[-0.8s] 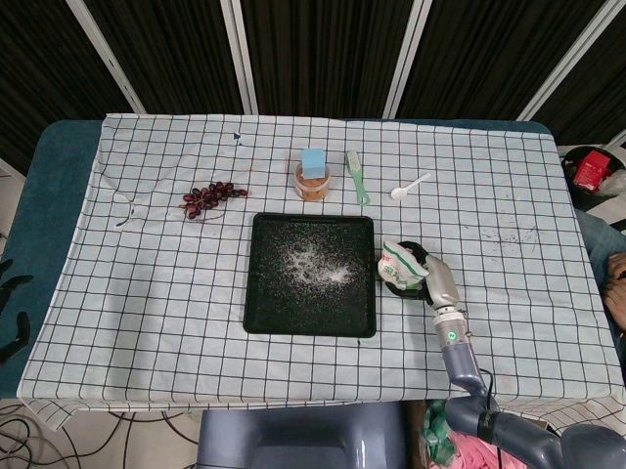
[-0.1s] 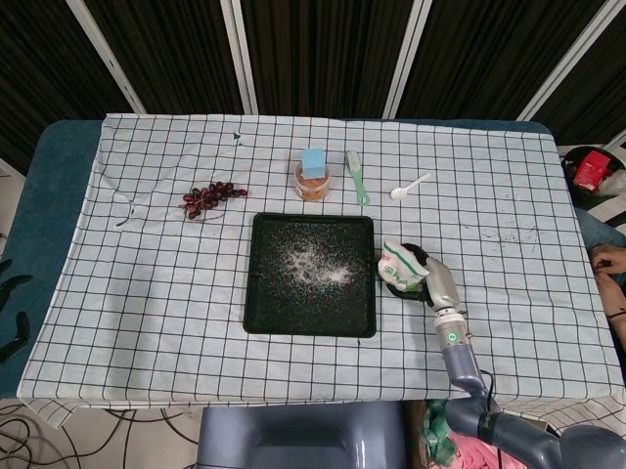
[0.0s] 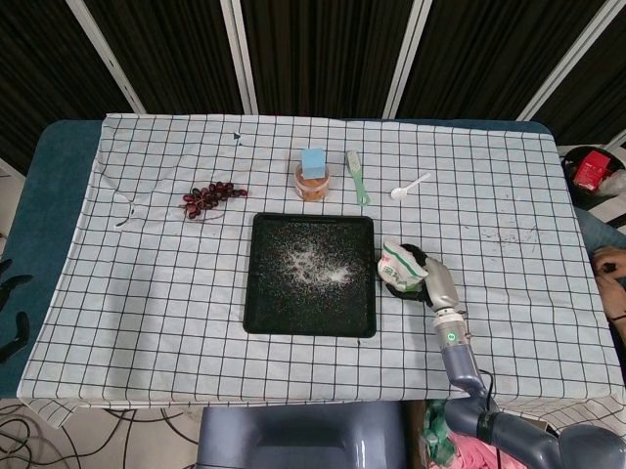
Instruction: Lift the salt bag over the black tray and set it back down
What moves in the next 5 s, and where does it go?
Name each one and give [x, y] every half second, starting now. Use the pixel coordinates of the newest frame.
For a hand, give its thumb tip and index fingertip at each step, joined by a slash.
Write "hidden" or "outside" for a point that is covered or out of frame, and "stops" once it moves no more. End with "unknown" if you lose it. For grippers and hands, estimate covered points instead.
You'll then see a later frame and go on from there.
white and green salt bag: [402, 268] [403, 264] [408, 253] [396, 261] [386, 266] [382, 268] [382, 267] [384, 267] [382, 267] [380, 269] [377, 272]
right robot hand: [386, 284]/[399, 248] [386, 279]/[400, 250] [390, 268]/[405, 237] [387, 277]/[393, 242] [385, 284]/[383, 245] [384, 285]/[377, 247] [388, 285]/[377, 246] [394, 283]/[380, 247] [395, 283]/[379, 248] [395, 285]/[377, 249] [393, 287]/[374, 252]

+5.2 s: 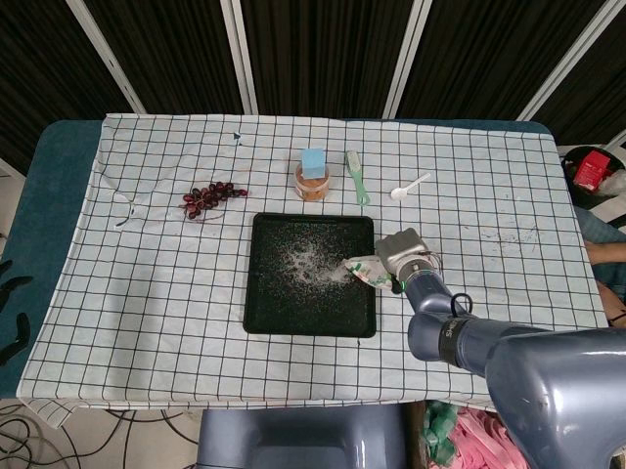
white and green salt bag: [375, 274] [363, 267] [364, 251] [391, 232] [413, 242] [421, 250] [414, 259] [405, 265] [399, 271] [395, 278] [397, 294]
right robot hand: [392, 288]/[373, 254] [376, 282]/[365, 245] [367, 269]/[363, 231] [385, 250]/[392, 212] [402, 257]/[414, 222] [407, 263]/[421, 233] [401, 271]/[414, 241] [391, 277]/[403, 244] [387, 282]/[395, 244] [391, 290]/[397, 249] [418, 312]/[422, 266]

